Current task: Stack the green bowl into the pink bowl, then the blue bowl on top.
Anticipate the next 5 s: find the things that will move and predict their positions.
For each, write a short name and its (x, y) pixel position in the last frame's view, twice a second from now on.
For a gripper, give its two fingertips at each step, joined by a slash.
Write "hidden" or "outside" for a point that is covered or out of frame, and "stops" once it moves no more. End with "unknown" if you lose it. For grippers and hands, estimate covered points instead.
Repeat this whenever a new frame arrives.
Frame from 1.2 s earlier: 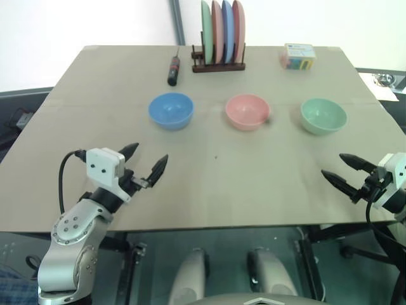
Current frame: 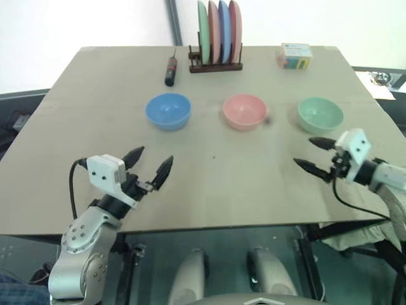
pink bowl: (246, 112) (245, 113) (244, 114) (244, 114) (243, 145) (242, 155) stops
green bowl: (322, 116) (322, 116) (322, 116) (322, 116) (322, 116) (322, 116) (322, 116) (322, 116) (287, 124) (251, 133) (243, 152)
left gripper: (145, 146)/(173, 155) (149, 152)/(177, 162) (149, 157)/(179, 168) (150, 163)/(181, 173) (154, 158)/(183, 170) (162, 154)/(189, 168) (176, 147)/(201, 165) (188, 141)/(211, 161) (187, 143)/(209, 164) (186, 146)/(208, 167) (178, 134)/(200, 154)
right gripper: (308, 139)/(293, 159) (278, 131)/(269, 149) (261, 128)/(255, 141) (244, 125)/(242, 133) (244, 151)/(244, 170) (262, 140)/(263, 169) (302, 120)/(293, 141) (308, 121)/(302, 132) (278, 133)/(273, 144) (248, 144)/(245, 157) (256, 133)/(253, 153)

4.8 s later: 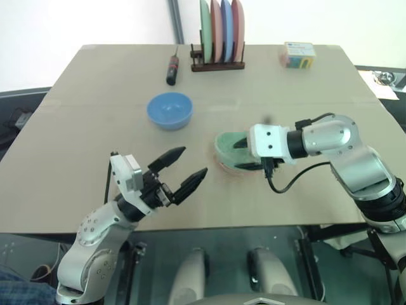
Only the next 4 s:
blue bowl: (169, 111) (173, 110) (176, 109) (180, 107) (191, 105) (250, 98) (249, 137) (249, 144) (249, 144)
left gripper: (186, 147)/(207, 168) (165, 115)/(188, 133) (173, 118)/(189, 129) (188, 123)/(195, 130) (199, 118)/(205, 125) (246, 117)/(249, 129) (257, 104)/(257, 134) (198, 120)/(210, 150) (135, 149)/(158, 170)
right gripper: (233, 146)/(234, 166) (290, 113)/(281, 133) (314, 109)/(302, 130) (320, 111)/(307, 133) (322, 112)/(308, 135) (319, 114)/(306, 137) (321, 118)/(307, 140) (328, 137)/(316, 159) (337, 158)/(327, 180)

